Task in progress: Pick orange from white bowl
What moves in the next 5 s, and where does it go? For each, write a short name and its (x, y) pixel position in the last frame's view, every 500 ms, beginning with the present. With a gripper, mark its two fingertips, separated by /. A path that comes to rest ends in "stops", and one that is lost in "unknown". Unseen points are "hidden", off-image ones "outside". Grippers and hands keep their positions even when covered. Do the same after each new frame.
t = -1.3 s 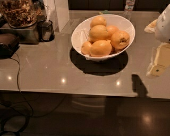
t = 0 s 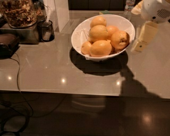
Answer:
orange: (120, 40) (120, 40) (120, 40) (120, 40) (120, 40) (120, 40) (120, 40) (120, 40) (120, 40) (120, 40) (122, 32)
robot gripper with yellow fingers: (134, 52)/(132, 12) (130, 49)/(130, 13) (126, 46)/(127, 13) (123, 44)/(123, 19) (118, 44)/(118, 23) (114, 46)/(115, 26) (115, 47)/(115, 29) (117, 49)/(118, 31) (117, 50)/(119, 32) (117, 50)/(119, 33) (118, 44)/(122, 23)

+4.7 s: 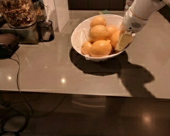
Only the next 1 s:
orange: (120, 40) (127, 30) (141, 23)
robot gripper with yellow fingers: (117, 50)/(119, 33) (123, 42)/(127, 21) (136, 36)/(140, 14)

